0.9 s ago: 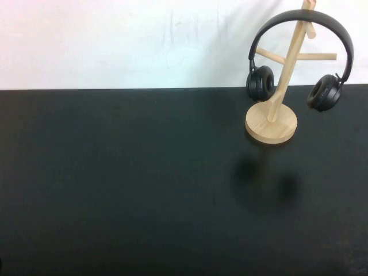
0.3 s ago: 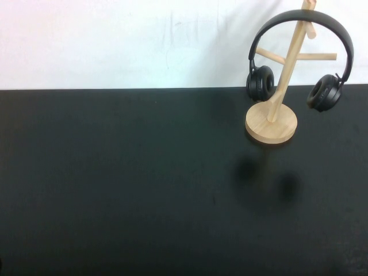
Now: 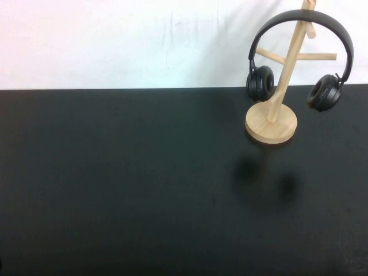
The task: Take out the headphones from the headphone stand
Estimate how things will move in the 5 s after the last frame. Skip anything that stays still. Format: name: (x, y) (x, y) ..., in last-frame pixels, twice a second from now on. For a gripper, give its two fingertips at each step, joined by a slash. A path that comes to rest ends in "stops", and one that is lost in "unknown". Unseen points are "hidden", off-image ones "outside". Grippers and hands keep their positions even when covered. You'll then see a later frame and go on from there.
black headphones: (300, 60) (300, 60) (300, 60) (300, 60) (300, 60) (300, 60) (300, 60) (300, 59) (298, 60) (298, 67) (304, 54)
black robot gripper: outside outside outside outside (363, 183)/(361, 169) (343, 135)/(339, 119) (323, 91)/(324, 70) (310, 68)/(314, 46) (310, 72)/(316, 50) (312, 69)/(321, 45) (324, 55)/(336, 29)

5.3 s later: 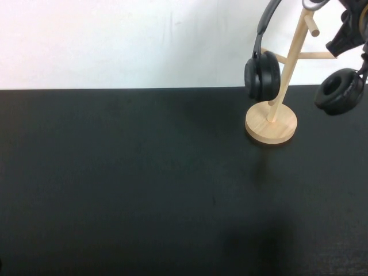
black headphones: (308, 47) (271, 101) (226, 157) (199, 193) (198, 198) (198, 203) stops
black robot gripper: (330, 48)/(344, 21) (294, 109)/(316, 83) (254, 166)/(270, 149) (230, 201)/(244, 189) (233, 198)/(252, 185) (221, 185)/(231, 173) (219, 164)/(212, 145) (283, 141)/(272, 101) (361, 164)/(339, 121) outside outside

